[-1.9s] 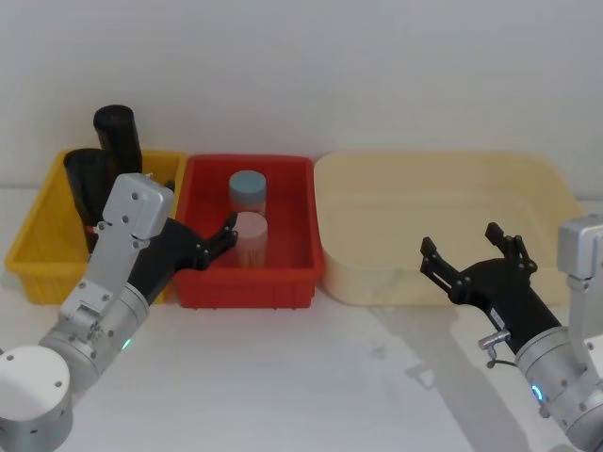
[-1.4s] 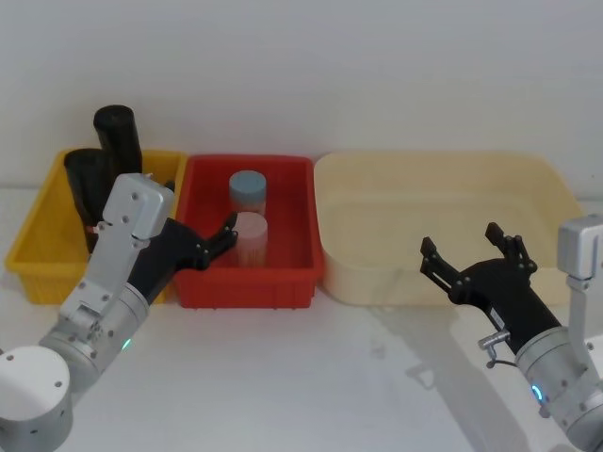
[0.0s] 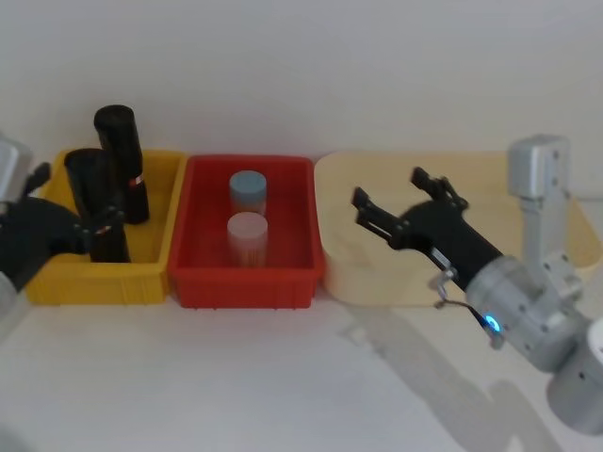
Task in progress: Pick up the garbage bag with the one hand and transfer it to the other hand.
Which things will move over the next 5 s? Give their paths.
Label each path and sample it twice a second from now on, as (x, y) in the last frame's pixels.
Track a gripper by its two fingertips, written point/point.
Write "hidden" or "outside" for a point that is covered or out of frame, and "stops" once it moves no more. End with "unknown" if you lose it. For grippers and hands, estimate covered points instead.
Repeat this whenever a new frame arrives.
robot's left gripper: (58, 166)/(127, 196) (19, 158)/(86, 187) (44, 159)/(105, 184) (63, 163)/(121, 185) (81, 161)/(135, 181) (99, 164)/(130, 175) stops
robot's right gripper: (358, 194)/(414, 173) (300, 172)/(355, 149) (283, 173)/(337, 149) (277, 176)/(330, 151) (269, 179)/(321, 153) (256, 188)/(307, 161) (244, 213)/(291, 186) (230, 225)/(275, 198) (221, 232)/(265, 203) (221, 241)/(264, 211) (222, 243)/(263, 213)

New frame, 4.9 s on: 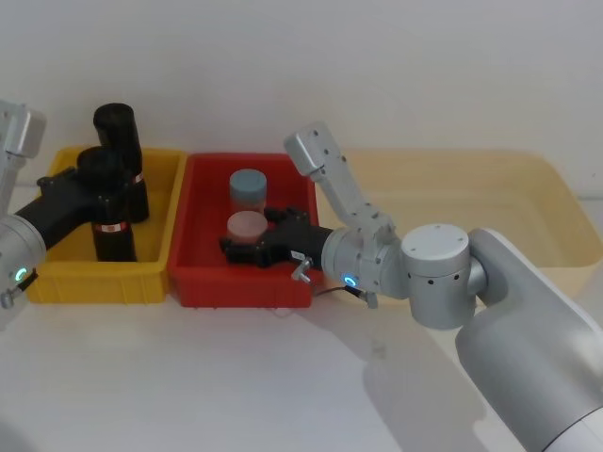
black garbage bag roll: (108, 207) (108, 207) (108, 207) (110, 167) (149, 107) (245, 98) (325, 83) (350, 77) (357, 75) stops
toothpick jar with pink lid: (248, 242) (246, 242) (246, 242) (243, 210) (288, 149) (373, 131) (467, 147) (459, 217) stops
robot's left gripper: (103, 164)/(130, 174) (103, 164)/(130, 174) (103, 164)/(130, 174) (103, 123)/(132, 134) (140, 55)/(170, 67) (245, 46)/(273, 56) (323, 31)/(350, 41) (350, 25)/(377, 36) (358, 24)/(385, 35) stops
robot's right gripper: (222, 243)/(264, 213) (228, 238)/(256, 218) (228, 238)/(256, 218) (225, 205)/(254, 184) (268, 141)/(300, 119) (358, 121)/(394, 103) (447, 134)/(486, 118) (463, 145)/(521, 123) (427, 149)/(482, 122) (389, 144)/(441, 116) (375, 137)/(426, 109)

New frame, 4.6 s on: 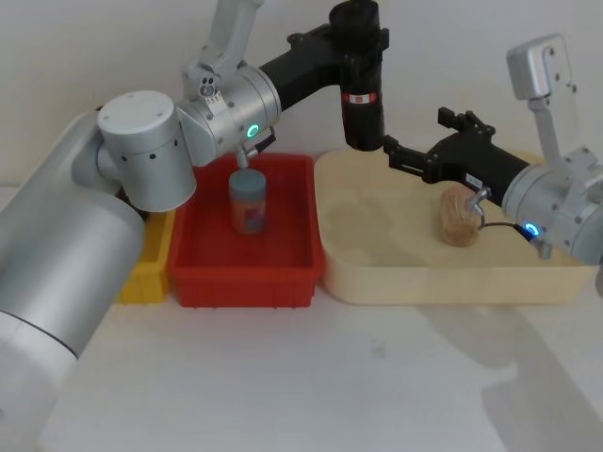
black garbage bag roll: (359, 74) (360, 74) (360, 74) (360, 74) (360, 74) (360, 74) (361, 73) (362, 72) (404, 64) (444, 94) (465, 182)
toothpick jar with pink lid: (459, 217) (459, 217) (459, 217) (459, 217) (459, 217) (459, 217) (459, 217) (459, 217) (459, 217) (464, 217) (479, 218)
robot's left gripper: (360, 23)/(388, 34) (361, 23)/(388, 34) (361, 23)/(388, 34) (361, 23)/(388, 34) (361, 23)/(388, 34) (361, 23)/(388, 34) (361, 23)/(388, 34) (352, 19)/(398, 37) (347, 18)/(402, 40) stops
robot's right gripper: (386, 142)/(438, 114) (371, 136)/(422, 109) (352, 140)/(401, 111) (342, 133)/(390, 103) (333, 125)/(381, 94) (337, 116)/(369, 95) (341, 112)/(364, 98) (341, 112)/(364, 97) (386, 99)/(410, 86) (422, 93)/(456, 76) (427, 95)/(479, 71)

